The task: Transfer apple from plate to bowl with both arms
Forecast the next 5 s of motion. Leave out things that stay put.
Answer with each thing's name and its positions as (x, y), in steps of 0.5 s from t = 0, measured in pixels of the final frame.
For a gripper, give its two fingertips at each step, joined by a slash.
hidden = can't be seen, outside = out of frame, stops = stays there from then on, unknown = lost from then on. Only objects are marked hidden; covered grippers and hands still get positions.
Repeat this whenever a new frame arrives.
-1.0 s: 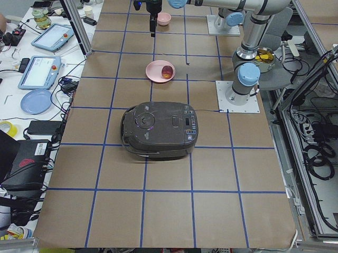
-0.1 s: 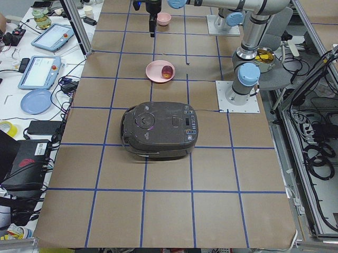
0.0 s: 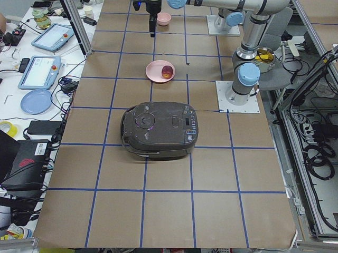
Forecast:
red apple: (167, 72) (167, 72) (167, 72) (167, 72) (167, 72) (167, 72) (167, 72) (167, 72) (167, 72) (166, 68) (162, 55)
small pink bowl: (164, 19) (164, 19) (164, 19) (164, 19) (164, 19) hidden hidden hidden hidden hidden (166, 40)
right gripper: (153, 37)/(153, 33) (153, 38)/(153, 33) (153, 38)/(153, 34) (153, 39)/(153, 34) (156, 42)/(156, 37) (159, 52)/(159, 46) (162, 62)/(162, 57) (165, 72)/(165, 66) (166, 73)/(166, 68) (166, 71)/(166, 65) (162, 57)/(162, 53)
left gripper: outside outside outside outside outside outside outside (164, 18)/(164, 15) (164, 23)/(164, 21) (165, 29)/(165, 26) (165, 35)/(165, 32)

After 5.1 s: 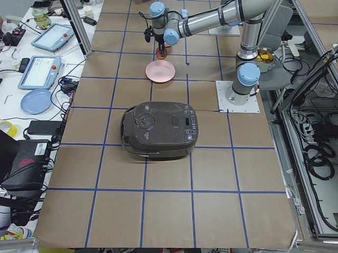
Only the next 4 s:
red apple: (162, 53) (162, 44) (163, 35) (164, 33) (164, 36) stops
right gripper: (162, 55)/(162, 51) (162, 46)/(162, 42) (163, 37)/(163, 32) (164, 36)/(164, 31) (165, 38)/(165, 34) (165, 41)/(165, 36) (157, 39)/(157, 34) (153, 37)/(153, 32) (150, 34)/(150, 30)

